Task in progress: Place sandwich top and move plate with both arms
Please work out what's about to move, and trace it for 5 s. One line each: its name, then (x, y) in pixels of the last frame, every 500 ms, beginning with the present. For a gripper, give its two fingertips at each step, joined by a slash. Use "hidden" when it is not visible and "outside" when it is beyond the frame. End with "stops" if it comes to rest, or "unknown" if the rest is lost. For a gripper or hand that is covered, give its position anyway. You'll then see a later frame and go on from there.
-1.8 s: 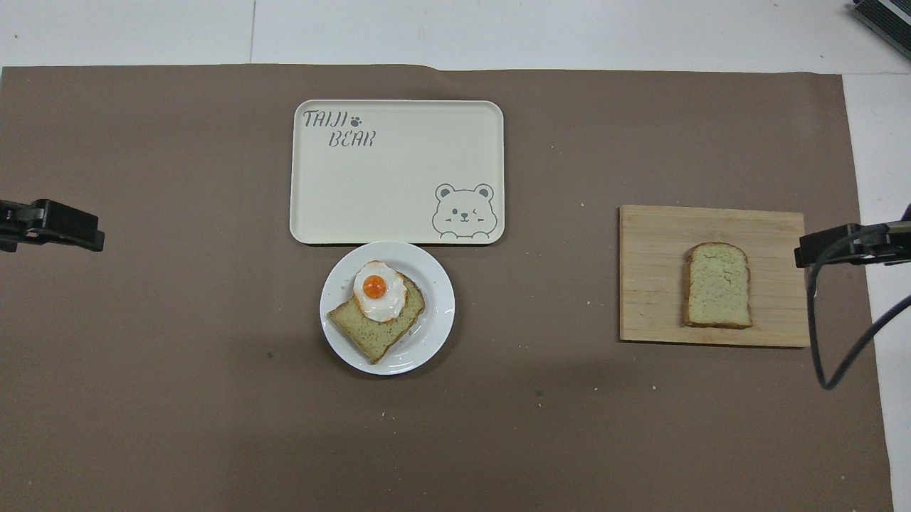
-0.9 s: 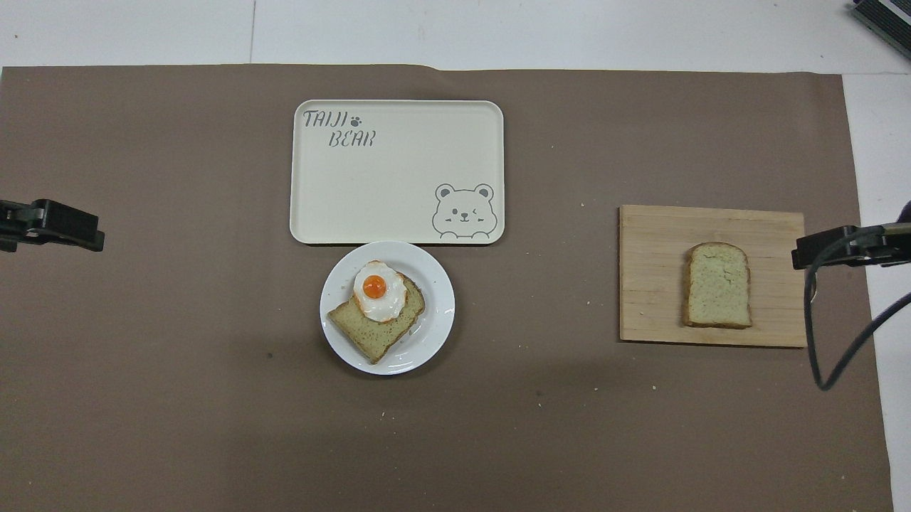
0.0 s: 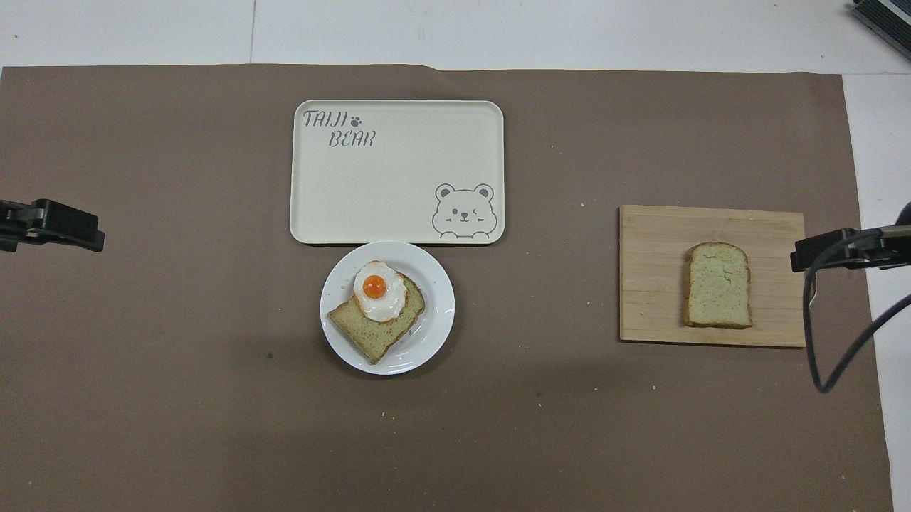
robot's right gripper: (878, 260)/(797, 262) (874, 261)/(794, 263) (874, 262)/(794, 264) (873, 261)/(793, 263) (860, 252)/(783, 254) (849, 245)/(780, 252) (806, 248)/(745, 253) (783, 253)/(730, 260) (773, 267)/(724, 271) (766, 277)/(719, 279) (759, 281)/(715, 283)

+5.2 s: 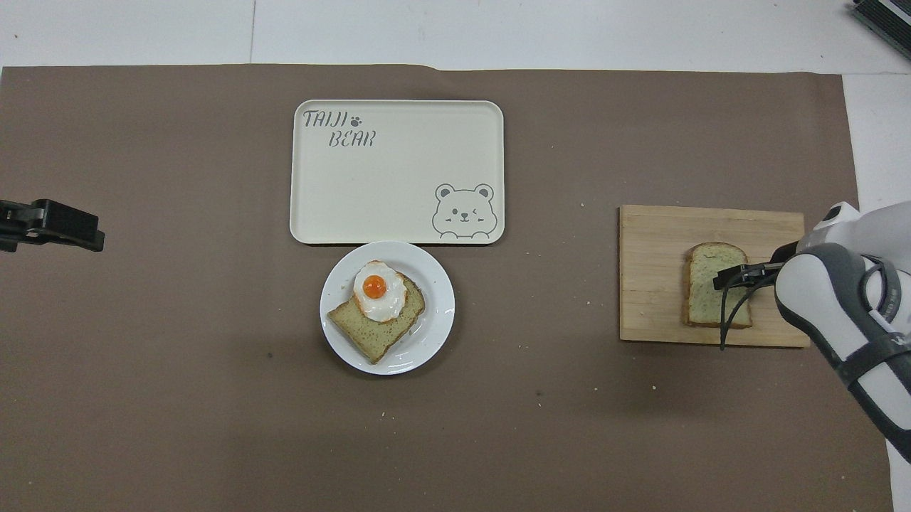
plain bread slice: (717, 286) (717, 286) (717, 286) (715, 282) (719, 277) (685, 275) (559, 277) (472, 278) (414, 290) (385, 302) (383, 309)
robot's left gripper: (94, 242)/(13, 243) (94, 242)/(13, 243) (94, 242)/(13, 243) (94, 242)/(13, 243) (94, 242)/(13, 243) (94, 242)/(13, 243) (94, 242)/(13, 243) (105, 243)/(27, 245) (142, 238)/(74, 239) (161, 237)/(98, 239) (188, 236)/(132, 237)
robot's right gripper: (755, 282)/(716, 283) (744, 282)/(729, 283) (739, 282)/(734, 282) (741, 278)/(736, 278) (747, 268)/(743, 269) (674, 266)/(670, 267) (583, 269)/(578, 269) (498, 272)/(493, 273) (435, 288)/(429, 288) (411, 297)/(406, 297) (413, 303)/(407, 303)

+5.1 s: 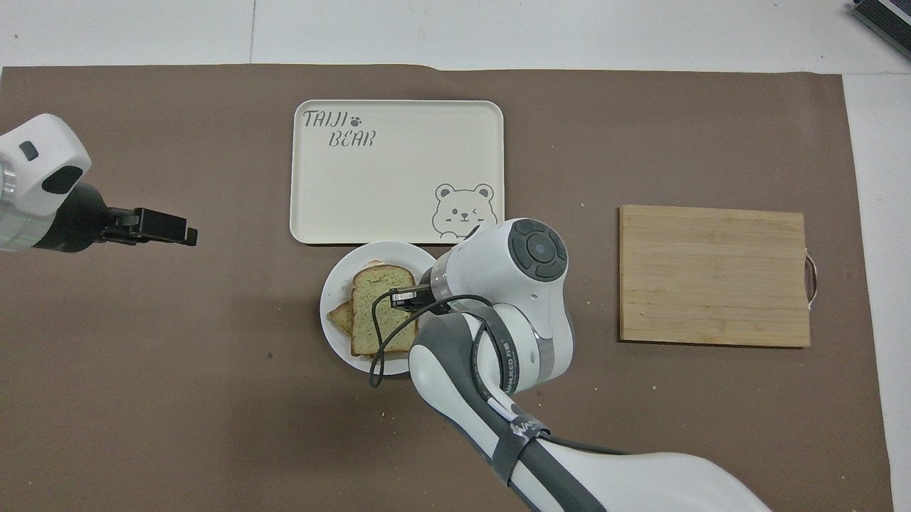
plain bread slice: (383, 310) (385, 310) (390, 307) (391, 307) (393, 308) (397, 309) (394, 309) (392, 293) (384, 291) (372, 263) (365, 193)
round white plate: (387, 307) (387, 307) (387, 307) (387, 307) (388, 308) (391, 310) (390, 309) (386, 294) (376, 292) (365, 265) (358, 197)
bread slice with egg topping: (376, 314) (376, 314) (376, 314) (376, 314) (377, 316) (381, 319) (379, 319) (378, 304) (366, 303) (355, 277) (351, 208)
robot's left gripper: (192, 237)/(136, 238) (230, 249)/(182, 248) (316, 271)/(276, 269) (339, 283)/(315, 281) (349, 293)/(330, 291) (353, 301)/(345, 301) (349, 299)/(345, 300) (342, 287)/(340, 287) (329, 291)/(328, 291) (319, 261)/(318, 261) (313, 201)/(312, 203)
robot's right gripper: (413, 304)/(408, 304) (431, 297)/(405, 298) (499, 246)/(448, 252) (590, 218)/(534, 226) (690, 207)/(626, 210) (782, 204)/(709, 200) (853, 217)/(773, 209) (859, 242)/(778, 240) (860, 247)/(780, 247) (904, 265)/(819, 273) (909, 267)/(826, 274)

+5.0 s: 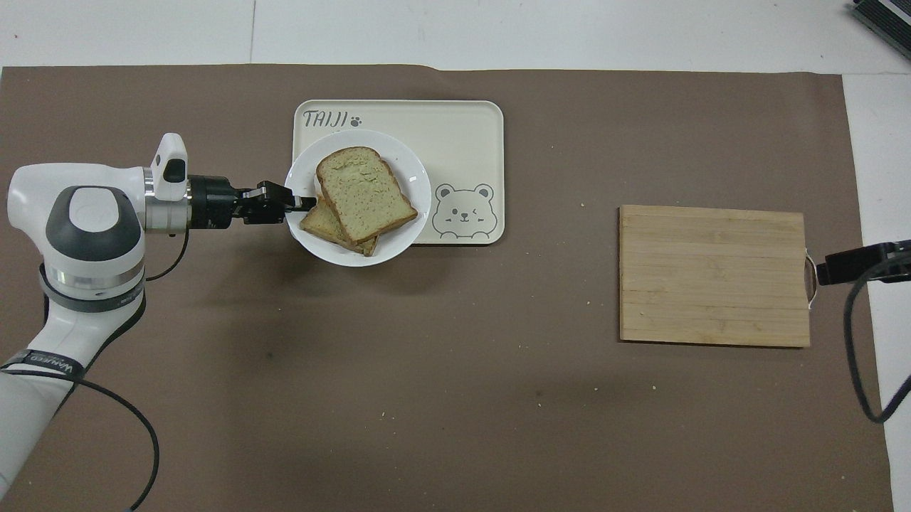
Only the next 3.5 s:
plain bread slice: (364, 193) (372, 169) (399, 162) stops
round white plate: (357, 198) (365, 172) (393, 164) stops
bread slice with egg topping: (350, 209) (360, 182) (389, 175) stops
robot's left gripper: (313, 203)/(312, 204) (331, 176)/(330, 177) (335, 159)/(325, 170) (271, 156)/(239, 178) (188, 194)/(132, 200) (120, 218)/(49, 221) (90, 238)/(12, 240) (90, 240)/(12, 242)

